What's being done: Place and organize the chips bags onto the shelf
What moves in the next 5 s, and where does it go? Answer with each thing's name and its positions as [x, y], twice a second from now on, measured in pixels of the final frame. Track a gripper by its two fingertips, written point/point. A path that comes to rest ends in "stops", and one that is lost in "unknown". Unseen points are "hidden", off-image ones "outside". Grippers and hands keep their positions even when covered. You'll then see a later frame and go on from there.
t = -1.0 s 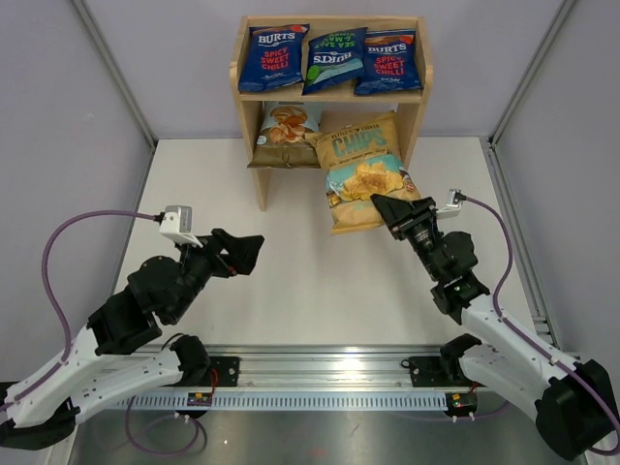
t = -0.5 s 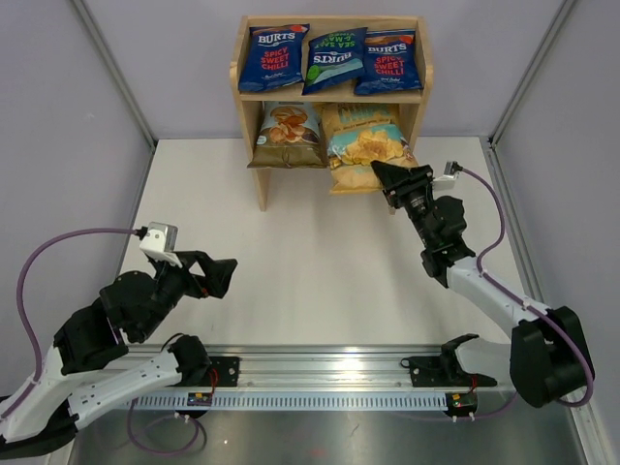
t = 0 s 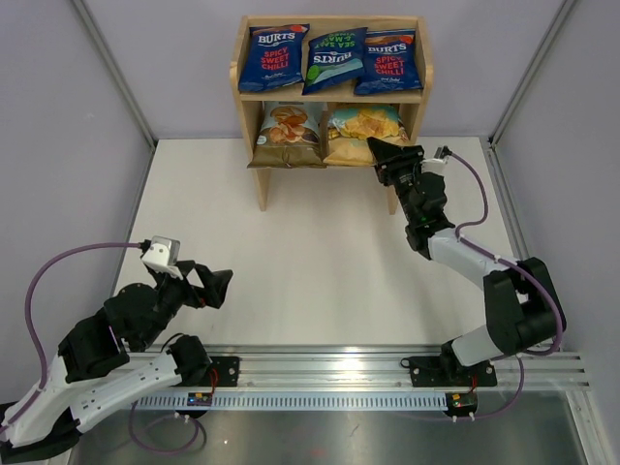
robot's left gripper: [195, 262]/[230, 270] [192, 263]/[227, 271] [192, 263]/[227, 271] [192, 263]/[227, 271] [191, 263]/[225, 271] [191, 263]/[225, 271] [181, 261]/[217, 265] [173, 258]/[211, 258] [166, 253]/[204, 246] [169, 251]/[207, 244] [173, 254]/[211, 250]
robot's right gripper: [371, 138]/[372, 146] [371, 132]/[372, 141] [371, 135]/[372, 143] [371, 141]/[373, 151] [374, 149]/[380, 167] [379, 159]/[382, 168] [377, 159]/[378, 167] [377, 151]/[383, 171] [384, 162]/[398, 184] [410, 201]/[441, 210] [431, 233]/[468, 238]

